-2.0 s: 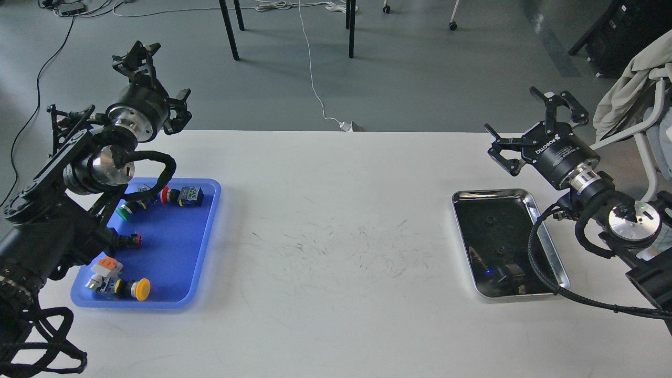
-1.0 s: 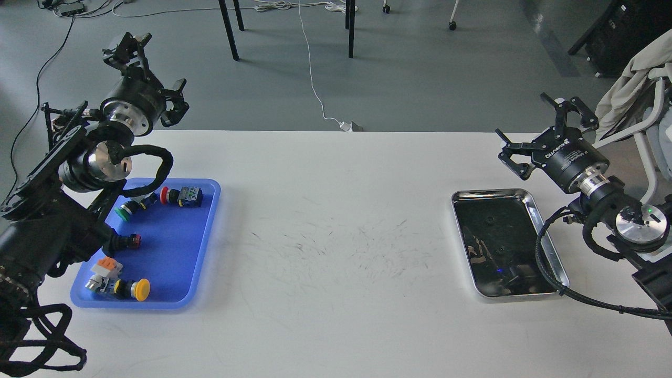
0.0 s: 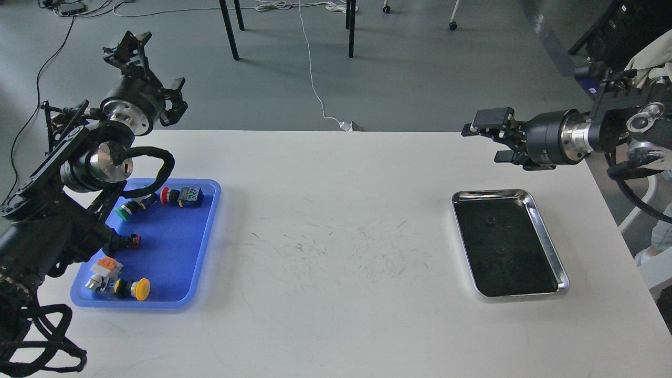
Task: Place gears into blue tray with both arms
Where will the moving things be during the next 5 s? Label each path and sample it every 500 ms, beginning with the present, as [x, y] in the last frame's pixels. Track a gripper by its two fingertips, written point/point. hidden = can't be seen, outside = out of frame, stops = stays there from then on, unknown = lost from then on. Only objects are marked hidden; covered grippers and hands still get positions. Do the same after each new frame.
small black gear: [470, 220] [470, 220] [470, 220] [471, 212] [447, 192] [337, 192] [313, 206] [308, 240] [285, 249] [278, 251] [278, 251]
robot's left gripper: [146, 37]/[179, 78] [145, 36]/[178, 76] [145, 33]/[178, 74] [143, 32]/[177, 73] [141, 28]/[175, 70] [133, 14]/[169, 58] [133, 12]/[168, 56] [128, 14]/[164, 57] [124, 14]/[160, 57] [126, 16]/[162, 59] [140, 11]/[171, 57]
robot's right gripper: [466, 135]/[496, 157] [474, 209]/[512, 208] [470, 220]/[493, 219] [488, 217]/[489, 217] [467, 180]/[467, 179] [320, 198]/[320, 198] [321, 210]/[321, 210] [314, 244]/[316, 245] [293, 229]/[324, 241] [276, 195]/[310, 210] [369, 77]/[380, 116]

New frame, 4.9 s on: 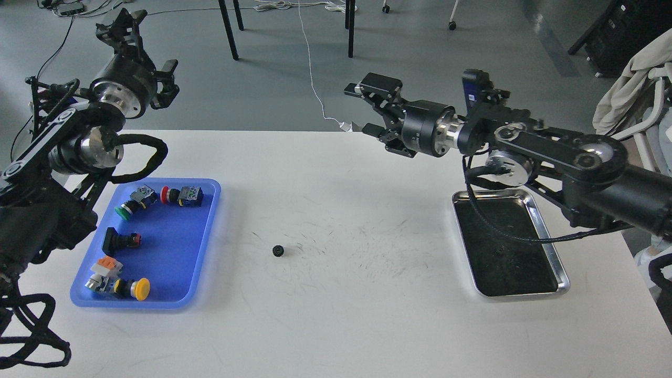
small black gear: [278, 251] [278, 251] [278, 251] [278, 251] [278, 251] [278, 251] [279, 252] [254, 223] [176, 202] [170, 219] [172, 230]
robot's left gripper: [138, 17]/[169, 62] [186, 28]/[196, 77] [240, 178]/[207, 179] [272, 234]/[241, 213] [289, 254]/[261, 228] [283, 255]/[260, 236] [289, 256]/[279, 246] [276, 236]/[273, 233] [177, 207]/[173, 205] [175, 220]/[170, 218] [186, 229]/[162, 220]
robot's right gripper: [329, 103]/[348, 137] [607, 38]/[563, 87] outside/[649, 129] outside/[636, 138] outside/[636, 139] outside/[637, 138] outside/[642, 138] outside/[644, 135] stops

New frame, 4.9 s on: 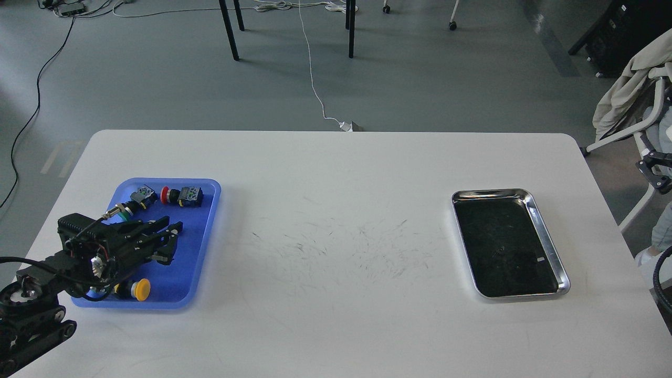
robot's left gripper: [184, 227]/[166, 220] [185, 191]/[148, 181] [193, 61]/[182, 97] [212, 43]/[217, 87] [211, 44]/[216, 87] [208, 45]/[213, 89] [206, 45]/[212, 88] [205, 44]/[210, 88] stops
robot's right gripper: outside/[647, 134] outside/[647, 131] [616, 65]/[584, 114] [486, 182]/[516, 199] [491, 242]/[527, 246] [490, 244]/[525, 246] [498, 248]/[507, 248] [498, 228]/[499, 228] [484, 236]/[521, 234] [489, 246]/[522, 243] [487, 254]/[511, 251]

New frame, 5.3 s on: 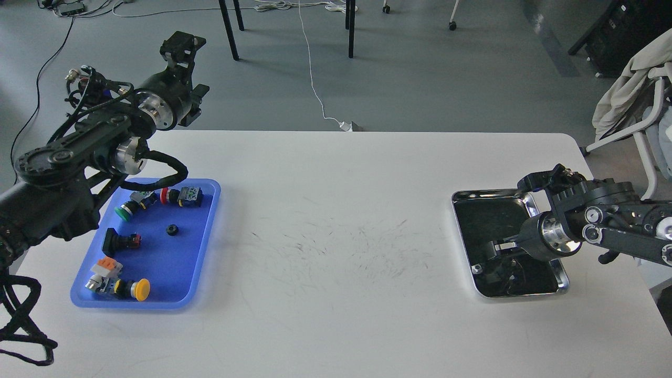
small black gear: [490, 253] [475, 241] [391, 210] [306, 208] [310, 228] [297, 252] stops
robot's left gripper: [197, 41]/[203, 85] [196, 41]/[201, 85] [194, 41]/[200, 84] [189, 39]/[196, 83] [191, 39]/[197, 83] [189, 39]/[196, 83] [189, 39]/[195, 83] [185, 39]/[191, 82] [209, 41]/[203, 83] [260, 183]/[228, 181] [300, 256]/[271, 230]
robot's right gripper: [490, 253]/[505, 250] [494, 241]/[494, 240] [395, 209]/[395, 209] [321, 201]/[322, 201] [310, 230]/[310, 230] [296, 252]/[301, 253] [284, 246]/[318, 252] [307, 118]/[333, 144] [588, 37]/[564, 88] [661, 74]/[618, 120] [626, 90]/[588, 133]

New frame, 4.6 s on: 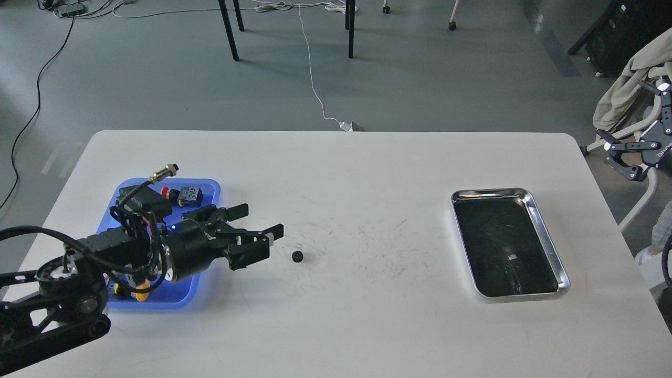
small black gear: [297, 256] [297, 256] [297, 256] [297, 256] [245, 218] [197, 204] [177, 226] [159, 248] [163, 254] stops
robot's left gripper: [277, 219]/[245, 204] [306, 255]/[278, 228] [311, 260]/[287, 237] [303, 259]/[297, 254] [279, 214]/[277, 212] [163, 225]/[160, 224] [171, 241]/[167, 239] [171, 246]/[148, 238] [170, 215]/[135, 205] [168, 51]/[142, 73] [192, 40]/[197, 82]
robot's right gripper: [646, 81]/[606, 126] [627, 90]/[589, 133] [635, 86]/[595, 129] [636, 86]/[596, 129] [637, 84]/[597, 128] [642, 78]/[600, 122] [642, 77]/[600, 121] [646, 72]/[603, 117] [647, 70]/[603, 115] [659, 51]/[610, 97] [640, 47]/[588, 88]

